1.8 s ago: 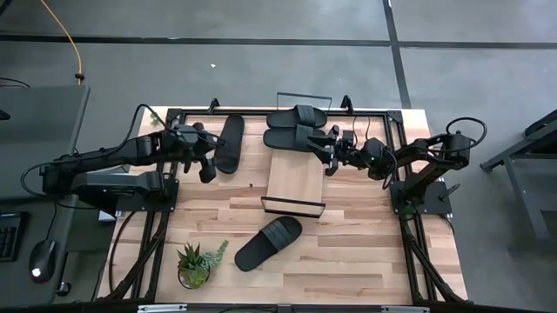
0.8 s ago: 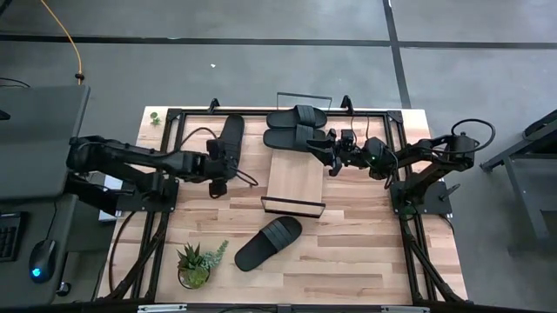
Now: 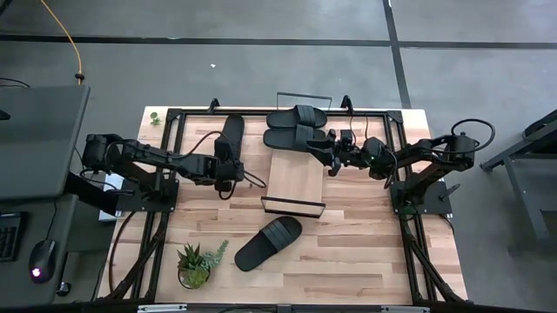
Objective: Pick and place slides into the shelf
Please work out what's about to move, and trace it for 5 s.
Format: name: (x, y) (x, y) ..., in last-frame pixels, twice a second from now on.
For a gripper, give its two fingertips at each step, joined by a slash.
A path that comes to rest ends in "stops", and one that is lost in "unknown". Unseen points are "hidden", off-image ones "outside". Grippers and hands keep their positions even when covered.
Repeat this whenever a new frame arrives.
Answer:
black slide sandal: (230, 143) (230, 143) (231, 143) (231, 143) (229, 143) (228, 142) (234, 148) (242, 170) (242, 182) (244, 181) (248, 182)
robot's left gripper: (232, 153)/(231, 163) (227, 148)/(227, 158) (229, 143)/(230, 153) (230, 149)/(230, 150) (227, 145)/(227, 145) (223, 142)/(223, 142) (223, 147)/(223, 147) (227, 169)/(227, 169) (224, 179)/(224, 179) (231, 185)/(231, 185) (235, 188)/(235, 188)
robot's right gripper: (307, 148)/(307, 142) (307, 148)/(307, 142) (307, 148)/(307, 143) (307, 148)/(307, 142) (307, 149)/(306, 144) (306, 152)/(305, 147) (301, 167)/(298, 161) (291, 172)/(290, 164) (292, 163)/(292, 157) (294, 167)/(294, 163) (295, 162)/(295, 159)

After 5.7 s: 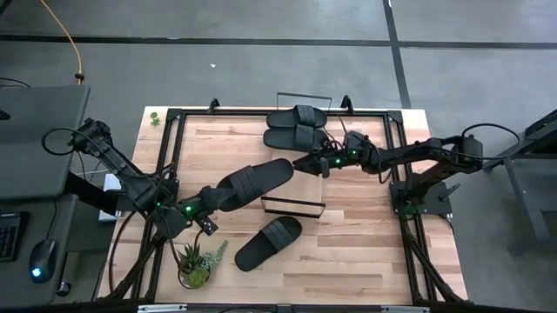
black slide sandal: (254, 184) (256, 185) (257, 185) (258, 188) (256, 188) (255, 188) (254, 189) (255, 189) (255, 184) (261, 178) (275, 179)
robot's left gripper: (237, 191)/(237, 191) (243, 187)/(243, 187) (246, 186)/(246, 186) (247, 186)/(247, 186) (248, 192)/(248, 192) (248, 192)/(248, 192) (248, 192)/(248, 192) (248, 191)/(248, 191) (246, 184)/(246, 184) (242, 175)/(242, 175) (242, 175)/(242, 175)
robot's right gripper: (294, 167)/(293, 163) (292, 170)/(291, 166) (291, 170)/(290, 166) (291, 177)/(291, 172) (290, 175)/(289, 169) (287, 175)/(287, 169) (288, 176)/(287, 170) (288, 172)/(288, 172) (288, 167)/(288, 167) (295, 157)/(295, 157) (306, 151)/(306, 151)

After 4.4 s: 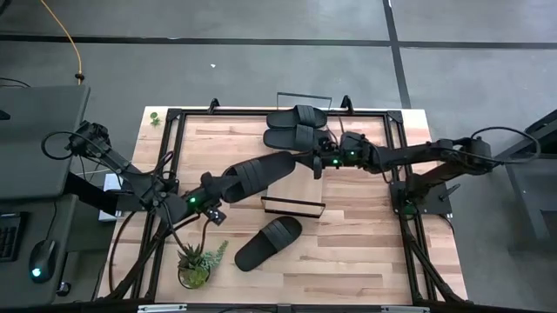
black slide sandal: (257, 177) (274, 180) (278, 175) (273, 179) (271, 194) stops
robot's left gripper: (242, 176)/(242, 176) (241, 174)/(241, 174) (243, 177)/(243, 177) (243, 177)/(243, 177) (243, 177)/(243, 177) (250, 172)/(250, 172) (255, 169)/(255, 169) stops
robot's right gripper: (292, 159)/(292, 159) (305, 152)/(305, 152) (306, 143)/(307, 143) (303, 155)/(303, 155) (299, 173)/(299, 171) (298, 170)/(302, 158) (296, 161)/(300, 149) (279, 176)/(279, 164) (272, 183)/(271, 171) (272, 187)/(270, 175) (269, 187)/(268, 176)

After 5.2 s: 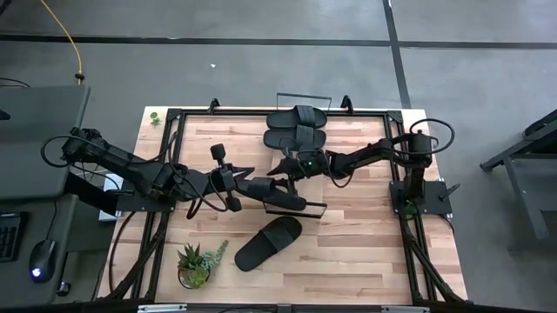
black slide sandal: (271, 194) (275, 190) (279, 185) (282, 181) (283, 177) (288, 168) (293, 162) (294, 161) stops
robot's right gripper: (268, 184)/(267, 176) (269, 177)/(269, 177) (274, 170)/(274, 170) (279, 166)/(279, 166) (280, 161)/(280, 161) (283, 156)/(283, 156) (286, 155)/(286, 155) (288, 148)/(288, 148) (290, 144)/(290, 144) (292, 145)/(291, 141) (292, 146)/(290, 138)

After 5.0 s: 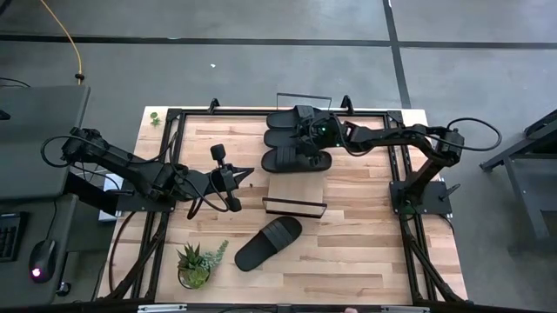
robot's left gripper: (254, 169)/(254, 169) (254, 169)/(254, 169) (254, 170)/(254, 170) (253, 170)/(253, 170) (252, 172)/(252, 172) (256, 194)/(256, 194) (256, 219)/(256, 219) (251, 240)/(250, 240) (260, 240)/(256, 246) (273, 240)/(267, 248) (276, 230)/(271, 238)
robot's right gripper: (292, 146)/(290, 138) (297, 149)/(295, 141) (302, 148)/(301, 140) (307, 151)/(306, 143) (311, 145)/(313, 137) (301, 162)/(304, 152) (298, 188)/(299, 178) (293, 205)/(295, 194) (295, 210)/(296, 199) stops

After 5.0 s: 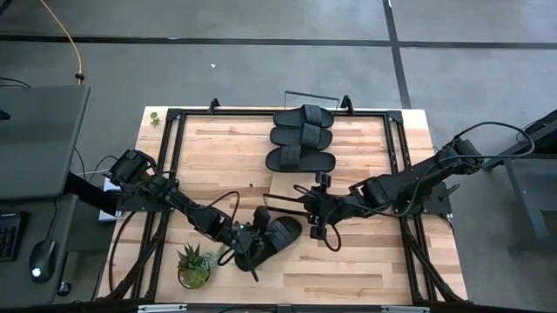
black slide sandal: (268, 243) (270, 242) (271, 248) (270, 252) (266, 241) (262, 238) (257, 244) (256, 216) (254, 176) (249, 154) (243, 132)
robot's left gripper: (276, 230)/(271, 238) (275, 232)/(273, 237) (275, 235)/(275, 236) (276, 252)/(275, 252) (266, 226)/(266, 226) (265, 235)/(265, 235) (255, 239)/(255, 239) (248, 209)/(248, 209) (245, 170)/(245, 170) (240, 142)/(240, 142) (233, 123)/(233, 123)
robot's right gripper: (297, 211)/(298, 200) (297, 211)/(298, 200) (297, 211)/(298, 200) (297, 209)/(298, 199) (297, 195)/(300, 185) (297, 195)/(300, 185) (297, 191)/(301, 181) (296, 187)/(300, 178) (288, 189)/(293, 179) (279, 184)/(284, 174) (269, 165)/(275, 154)

